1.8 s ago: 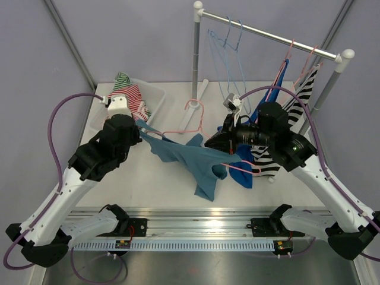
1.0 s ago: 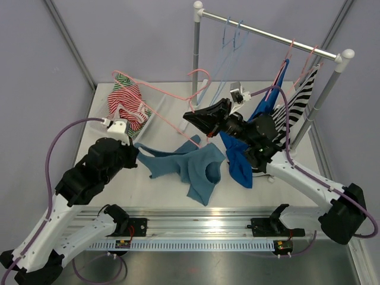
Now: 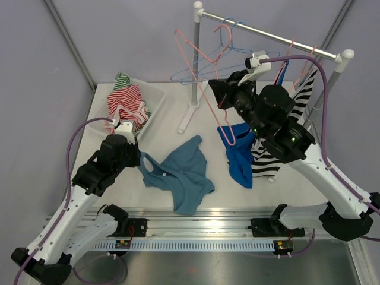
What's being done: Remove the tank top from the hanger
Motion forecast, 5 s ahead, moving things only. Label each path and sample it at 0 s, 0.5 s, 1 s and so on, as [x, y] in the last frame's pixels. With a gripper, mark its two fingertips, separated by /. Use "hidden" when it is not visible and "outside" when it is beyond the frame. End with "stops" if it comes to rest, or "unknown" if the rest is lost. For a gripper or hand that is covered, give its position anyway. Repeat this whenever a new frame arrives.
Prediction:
teal tank top: [180, 175] [180, 175] [180, 175] [180, 175] [180, 175] [180, 175] [180, 175] [180, 175] [182, 175] [164, 150] [133, 108]
pink hanger: [210, 82] [245, 98] [259, 101] [257, 80] [247, 74] [237, 68] [236, 67] [231, 66] [233, 64] [232, 62] [233, 61]
robot's left gripper: [137, 152]/[140, 153] [129, 151]/[151, 154] [131, 151]/[152, 154] [131, 151]/[152, 155] [131, 151]/[152, 154] [132, 151]/[153, 154] [146, 154]/[166, 154] [172, 168]/[191, 172] [181, 176]/[185, 177] [160, 144]/[161, 144] [117, 92]/[118, 91]
robot's right gripper: [212, 81]/[212, 81] [249, 99]/[250, 99] [261, 97]/[261, 97] [257, 77]/[258, 77] [251, 68]/[251, 68] [236, 67]/[236, 67] [230, 70]/[244, 71] [244, 67]/[270, 68] [237, 94]/[260, 90] [239, 94]/[261, 88] [242, 96]/[265, 90]

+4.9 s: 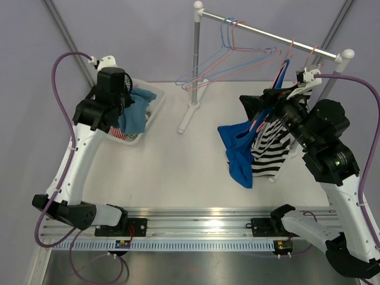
teal tank top: [134, 109] [127, 100] [131, 110] stops
bright blue tank top: [246, 139] [246, 139] [246, 139] [246, 139] [246, 139] [246, 139] [246, 139] [245, 136] [241, 131] [236, 136] [230, 147]
pink hanger: [233, 61] [233, 61] [233, 61] [232, 62] [232, 62] [232, 62] [232, 63] [232, 63] [232, 64] [226, 65] [231, 61]
pink hanger: [275, 84] [275, 84] [275, 84] [275, 84] [275, 84] [275, 84] [274, 84] [269, 81] [258, 81] [242, 115] [224, 136]
robot's left gripper: [123, 96]/[124, 96] [117, 81]/[117, 81] [133, 114]/[133, 113] [120, 100]/[135, 94] [103, 98]/[124, 90] [121, 144]/[140, 139] [122, 143]/[141, 140] [122, 143]/[142, 140] [121, 143]/[141, 140] [133, 118]/[154, 118] [171, 121]/[192, 131]
robot's right gripper: [242, 96]/[264, 90] [240, 97]/[262, 90] [236, 98]/[257, 91] [236, 90]/[258, 86] [252, 79]/[277, 84] [258, 77]/[284, 83] [269, 77]/[280, 80] [272, 80]/[272, 80] [258, 73]/[258, 73] [240, 105]/[240, 105] [222, 136]/[222, 136]

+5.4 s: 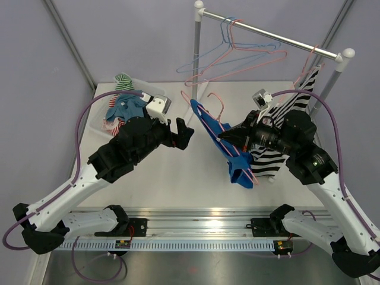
bright blue tank top: [227, 145] [210, 152] [197, 150] [174, 157] [180, 169] [180, 176] stops
pink hanger: [220, 134] [210, 142] [202, 141] [198, 145] [193, 112] [198, 88] [222, 98] [248, 105] [255, 96] [249, 75] [244, 66]
robot's left gripper: [171, 121]/[193, 130] [170, 122]/[178, 124] [142, 117]/[142, 117] [125, 122]/[125, 122] [145, 137]/[145, 137] [152, 150]/[154, 150] [140, 151]/[161, 157] [139, 151]/[160, 156] stops
robot's right gripper: [220, 134]/[220, 134] [207, 140]/[207, 140] [205, 142]/[205, 142] [208, 152]/[208, 152] [201, 128]/[201, 128] [204, 95]/[204, 95] [221, 94]/[221, 94] [254, 106]/[254, 106] [242, 95]/[242, 95] [254, 60]/[254, 60] [240, 64]/[240, 64]

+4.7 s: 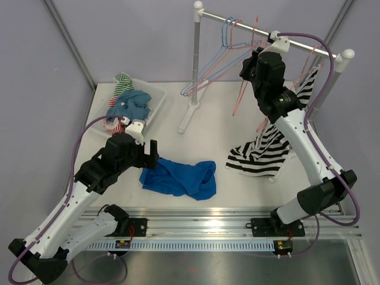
bright blue tank top: [180, 178] [180, 178] [180, 178] [181, 178] [183, 171] [164, 128] [120, 101] [127, 116] stops
pink hanger: [228, 61] [234, 65] [229, 66] [234, 66] [232, 66] [235, 66] [232, 66] stops
pink hanger: [250, 66] [239, 66] [239, 69] [240, 69] [240, 69] [243, 69] [239, 69] stops
robot's left gripper: [137, 151]/[158, 156] [137, 151]/[158, 156] [140, 152]/[162, 155] [169, 167]/[189, 174] [186, 176]/[186, 176] [153, 112]/[155, 112] [116, 91]/[117, 90] [128, 116]/[131, 115] [116, 96]/[134, 87] [112, 123]/[132, 117] [124, 142]/[143, 139]
robot's right gripper: [247, 62]/[247, 62] [236, 62]/[236, 62] [237, 62]/[255, 69] [237, 110]/[254, 100] [235, 121]/[250, 108] [240, 123]/[256, 108] [243, 120]/[261, 106] [244, 113]/[264, 104] [269, 88]/[293, 93] [275, 85]/[301, 95] [277, 85]/[297, 92]

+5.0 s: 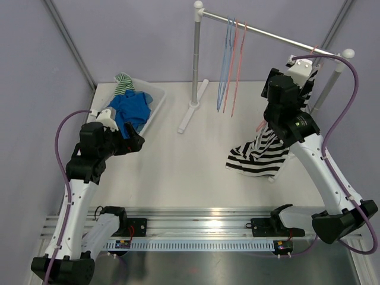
black-and-white striped tank top: [274, 137] [274, 137] [272, 136] [266, 134] [257, 128] [254, 144] [252, 169] [225, 167] [218, 164] [216, 164] [214, 165]
pink hanger: [294, 91] [294, 91] [290, 90] [282, 88] [276, 89] [272, 122] [270, 150] [229, 139] [215, 132] stops
robot's left gripper: [124, 142]/[143, 139] [124, 142]/[144, 140] [125, 142]/[145, 140] [125, 142]/[145, 140] [124, 142]/[144, 140] [132, 141]/[152, 141] [154, 132]/[173, 140] [151, 124]/[169, 133] [163, 122]/[175, 126] [164, 120]/[175, 124] [163, 120]/[163, 120]
robot's right gripper: [276, 85]/[297, 92] [284, 86]/[294, 90] [287, 90]/[288, 90] [284, 84]/[285, 84] [277, 91]/[277, 91] [275, 125]/[275, 125] [277, 157]/[278, 157] [232, 139]/[232, 139] [224, 131]/[224, 131] [217, 131]/[217, 131] [219, 130]/[219, 130]

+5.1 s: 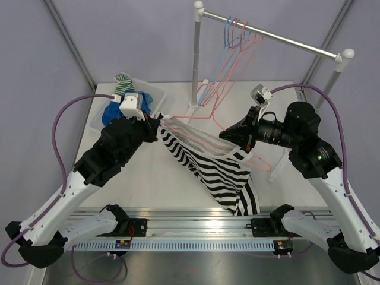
black-and-white striped tank top: [214, 165] [212, 169] [211, 173] [208, 180] stops
pink hanger: [214, 133] [214, 141] [206, 104] [236, 72] [270, 101] [269, 93] [258, 76] [250, 74] [247, 72] stops
robot's left gripper: [158, 120]/[158, 120] [142, 121]/[142, 121] [157, 140]/[157, 140] [153, 157]/[159, 159] [140, 154]/[159, 161] [137, 154]/[158, 160] [138, 154]/[158, 161] [138, 154]/[158, 161] [139, 154]/[159, 161] [143, 157]/[163, 161] [181, 167]/[200, 175]
robot's right gripper: [221, 133]/[221, 133] [231, 151]/[231, 151] [217, 116]/[217, 116] [247, 88]/[247, 88] [275, 119]/[275, 119] [262, 92]/[262, 92] [257, 76]/[257, 76] [251, 76]/[251, 76] [243, 74]/[254, 76] [253, 84]/[279, 87] [250, 120]/[272, 116]

